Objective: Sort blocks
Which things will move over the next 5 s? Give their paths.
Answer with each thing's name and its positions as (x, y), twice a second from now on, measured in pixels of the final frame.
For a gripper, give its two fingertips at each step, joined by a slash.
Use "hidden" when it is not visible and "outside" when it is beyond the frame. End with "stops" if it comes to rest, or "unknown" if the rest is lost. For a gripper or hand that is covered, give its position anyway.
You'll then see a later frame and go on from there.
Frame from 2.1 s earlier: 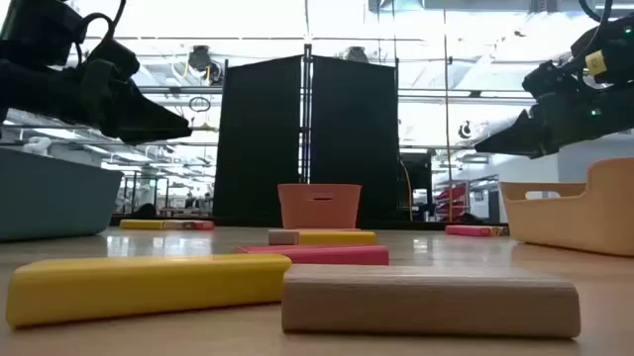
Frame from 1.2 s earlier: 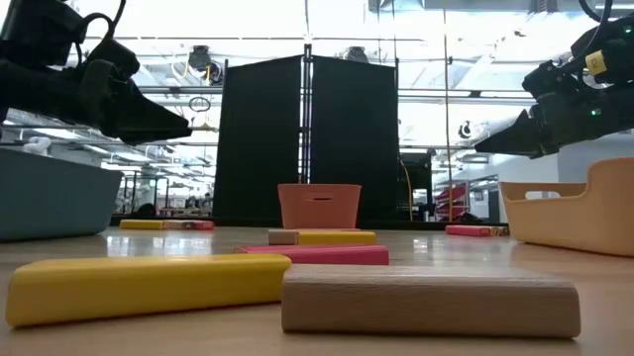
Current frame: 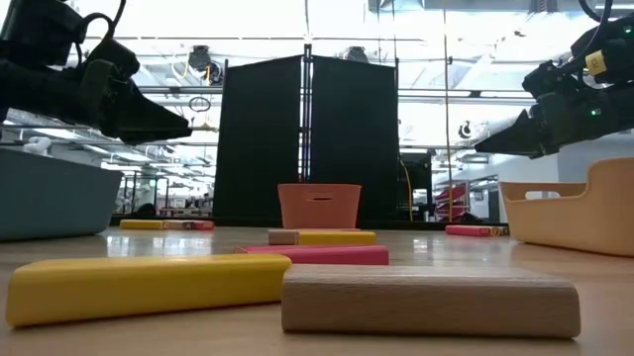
robot's left gripper: (190, 131)/(187, 123) (190, 131)/(187, 123) (190, 131)/(187, 123) (190, 131)/(187, 123) (189, 134)/(188, 113) (187, 140)/(190, 114) (194, 62)/(189, 35) (226, 66)/(231, 58) (241, 61)/(243, 54) (252, 71)/(251, 64) (267, 25)/(270, 16)
robot's right gripper: (474, 152)/(474, 152) (474, 152)/(474, 152) (474, 152)/(474, 152) (474, 152)/(474, 152) (473, 151)/(473, 151) (467, 121)/(467, 121) (464, 76)/(465, 78) (461, 95)/(467, 98) (457, 140)/(462, 145) (474, 77)/(479, 92) outside

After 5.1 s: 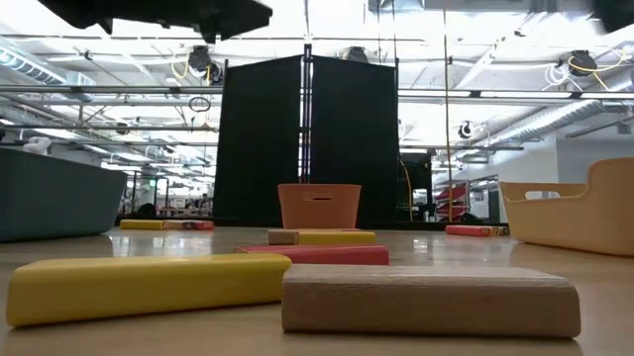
robot's left gripper: (267, 17)/(271, 8) outside outside outside outside outside outside outside outside outside outside
robot's right gripper: outside outside outside outside outside outside outside outside outside outside (593, 137)/(614, 135)

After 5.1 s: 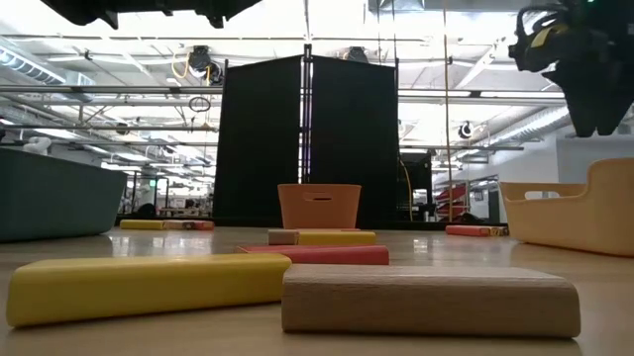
robot's left gripper: outside (264, 21)/outside (179, 88)/(170, 45) outside outside outside outside outside outside outside (158, 44)/(154, 36)
robot's right gripper: (588, 138)/(609, 136) (526, 132)/(535, 137) (385, 12)/(379, 38) outside/(270, 10) (252, 25)/(246, 39) (252, 26)/(246, 39) (252, 26)/(246, 40) (254, 31)/(248, 46) (254, 31)/(248, 46) (251, 33)/(247, 47) outside

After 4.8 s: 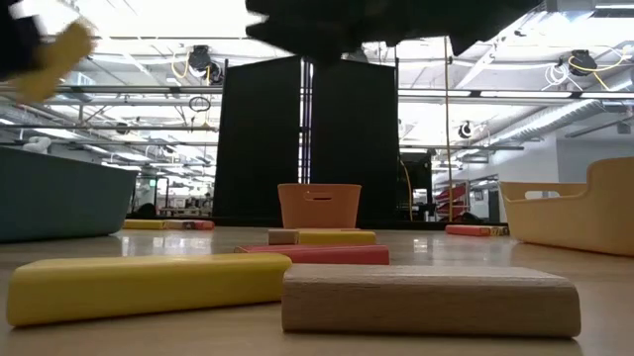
yellow block: (52, 62) (197, 20) (246, 13) (256, 6) (315, 9) (497, 96) hidden hidden hidden hidden hidden
robot's left gripper: (49, 84)/(38, 68) (222, 11)/(218, 5) (251, 12)/(247, 6) (258, 1)/outside (243, 37)/(235, 28) (221, 72)/(225, 76) (231, 50)/(232, 46) (231, 49)/(232, 46) (230, 50)/(231, 47) (228, 54)/(230, 51) (211, 54)/(216, 51)
robot's right gripper: (241, 2)/(242, 28) outside outside outside outside/(297, 0) (471, 108)/(479, 111) (553, 161)/(565, 161) (553, 165)/(565, 164) (549, 165)/(559, 165) (469, 125)/(477, 132) (339, 53)/(338, 65)

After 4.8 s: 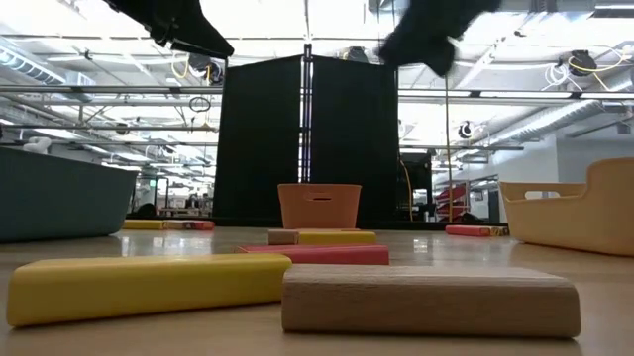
yellow block: (337, 239) (337, 239) (337, 239) (339, 239) (378, 212) (471, 155) (566, 132) (613, 146) hidden hidden hidden
robot's left gripper: (227, 55)/(232, 51) (187, 44)/(192, 38) (187, 50)/(192, 46) (189, 50)/(191, 45) (188, 51)/(191, 46) (188, 51)/(191, 46) (189, 49)/(192, 44) (190, 47)/(193, 41) (190, 48)/(193, 42) (209, 22)/(204, 7) outside
robot's right gripper: (369, 55)/(371, 67) (320, 108)/(321, 116) (338, 213)/(336, 210) (348, 254)/(347, 247) (388, 221)/(387, 221) (497, 145)/(500, 149) (588, 128)/(595, 127) outside outside (631, 155)/outside (455, 50)/(456, 88)

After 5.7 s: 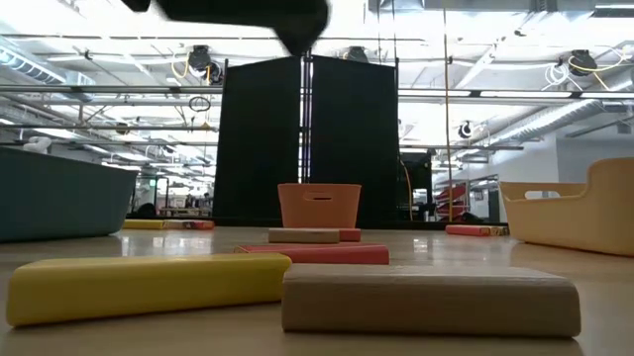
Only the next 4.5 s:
yellow block: (149, 287) (149, 287) (149, 287) (146, 286) (163, 255) (319, 133) (457, 56) (562, 102) hidden hidden
robot's right gripper: outside/(148, 6) (95, 150)/(126, 162) (146, 211)/(166, 203) (188, 297)/(193, 266) (182, 274)/(184, 264) (352, 130)/(344, 131) (470, 4)/(462, 12) (581, 116)/(588, 114) (617, 176)/outside (615, 175)/(632, 167)

